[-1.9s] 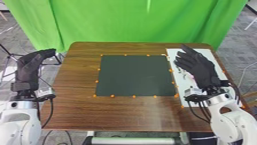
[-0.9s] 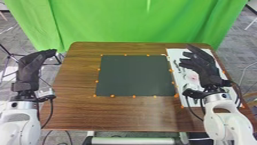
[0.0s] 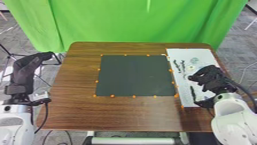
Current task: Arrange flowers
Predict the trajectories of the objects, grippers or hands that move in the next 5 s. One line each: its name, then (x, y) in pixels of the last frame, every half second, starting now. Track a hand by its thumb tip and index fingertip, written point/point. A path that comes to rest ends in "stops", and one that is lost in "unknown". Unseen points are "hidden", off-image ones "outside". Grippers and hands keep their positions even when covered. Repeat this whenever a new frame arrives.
dark green leafy sprig: (194, 95) (194, 95) (194, 95) (193, 95) (188, 95) (191, 91) (187, 84) (157, 72) (131, 73) (117, 80) (114, 82)
left hand: (38, 59)/(53, 54) (43, 61)/(57, 55) (45, 62)/(59, 56) (46, 62)/(60, 56) (46, 62)/(60, 56) (46, 62)/(60, 56) (43, 61)/(56, 56) (29, 56)/(42, 53) (27, 58)/(40, 55) (31, 62)/(44, 58) (34, 64)/(47, 60)
right hand: (188, 78)/(194, 75) (190, 91)/(199, 88) (191, 98)/(199, 95) (190, 103)/(196, 100) (191, 104)/(195, 101) (192, 99)/(195, 97) (187, 92)/(191, 89) (158, 80)/(162, 78) (134, 81)/(137, 77) (119, 86)/(122, 83) (114, 89)/(117, 86)

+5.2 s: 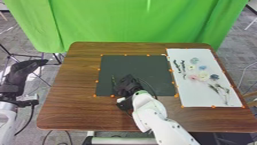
branched sprig with pale buds: (220, 92) (220, 92) (220, 92) (220, 92) (220, 92) (220, 92) (220, 92) (220, 92) (219, 88) (204, 74) (172, 74)
left hand: (35, 64)/(48, 61) (38, 65)/(50, 62) (39, 65)/(51, 62) (38, 65)/(50, 62) (39, 67)/(51, 64) (41, 68)/(53, 65) (43, 69)/(55, 66) stops
right hand: (114, 89)/(117, 86) (113, 91)/(117, 85) (127, 82)/(132, 76) (164, 58)/(171, 54) (216, 69)/(226, 66) (217, 77)/(227, 75) (218, 86)/(228, 83) (219, 93)/(228, 91) (220, 91)/(224, 89) (205, 77)/(210, 75) (173, 78)/(178, 76)

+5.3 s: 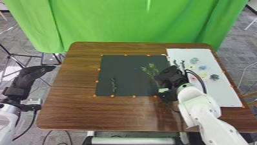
branched sprig with pale buds: (153, 73) (143, 78) (130, 77) (130, 80) (128, 81) (128, 81) (129, 81) (129, 82) stops
left hand: (43, 70)/(55, 67) (43, 70)/(54, 67) (44, 71)/(56, 68) (45, 72)/(57, 69) (48, 72)/(59, 69) (49, 71)/(60, 69) (50, 71)/(62, 69) (50, 71)/(62, 69) stops
right hand: (154, 78)/(159, 76) (145, 81)/(149, 79) (133, 80)/(137, 78) (133, 83)/(137, 80) (131, 84)/(135, 81) (131, 85)/(135, 81) (134, 83)/(138, 79) (145, 75)/(151, 71) (157, 67)/(164, 63) (169, 62)/(176, 57) (174, 67)/(181, 62)

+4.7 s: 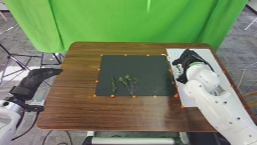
forked dark green sprig: (181, 68) (181, 68) (181, 69) (181, 70) (180, 70) (182, 58) (171, 63) (151, 82) (150, 84) stops
left hand: (51, 72)/(63, 70) (53, 72)/(64, 71) (53, 73)/(65, 72) (56, 73)/(67, 72) (57, 73)/(68, 72) (56, 73)/(67, 72) (56, 73)/(67, 72) (56, 74)/(68, 73) (57, 74)/(68, 73) stops
right hand: (172, 64)/(180, 59) (176, 69)/(182, 64) (178, 73)/(183, 69) (177, 75)/(182, 71) (177, 74)/(181, 71) (179, 62)/(183, 59) (168, 65)/(172, 61) (156, 76)/(160, 71) (157, 79)/(161, 73) (168, 72)/(174, 66) (183, 72)/(190, 65)

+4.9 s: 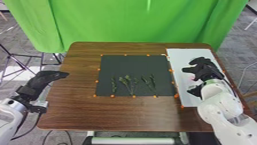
pink flower: (192, 79) (192, 79) (179, 73) (165, 67) (142, 68) (104, 79) (98, 81) (101, 81) (105, 82) (107, 83) (107, 83)
left hand: (58, 75)/(69, 74) (60, 75)/(71, 74) (49, 70)/(60, 69) (37, 65)/(49, 64) (29, 60)/(42, 58) (26, 53)/(43, 50) (34, 59)/(52, 55) (44, 66)/(60, 62) (45, 67)/(62, 63) (46, 69)/(62, 65) (44, 71)/(60, 67)
right hand: (182, 70)/(189, 63) (188, 81)/(194, 75) (176, 74)/(180, 69) (163, 67)/(167, 63) (140, 67)/(143, 64) (103, 79)/(102, 74) (98, 81)/(97, 77) (101, 81)/(100, 77) (104, 80)/(103, 75) (122, 76)/(123, 69) (161, 66)/(167, 58)

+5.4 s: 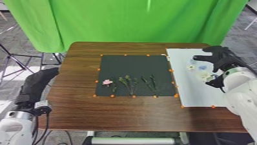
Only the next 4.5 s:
large cream flower: (204, 76) (204, 76) (204, 77) (202, 80) (168, 66) (143, 61) (129, 66) (116, 71) (113, 68) (110, 72)
left hand: (43, 72)/(59, 68) (44, 73)/(60, 69) (46, 74)/(62, 70) (47, 73)/(63, 70) (45, 72)/(60, 69) (47, 71)/(62, 67) (52, 69)/(67, 65) (57, 67)/(72, 62) stops
right hand: (193, 58)/(202, 50) (193, 72)/(200, 64) (196, 83)/(199, 74) (198, 82)/(197, 77) (166, 65)/(165, 61) (142, 60)/(142, 56) (128, 65)/(128, 61) (114, 70)/(114, 66) (111, 68)/(110, 63) (113, 75)/(110, 66)

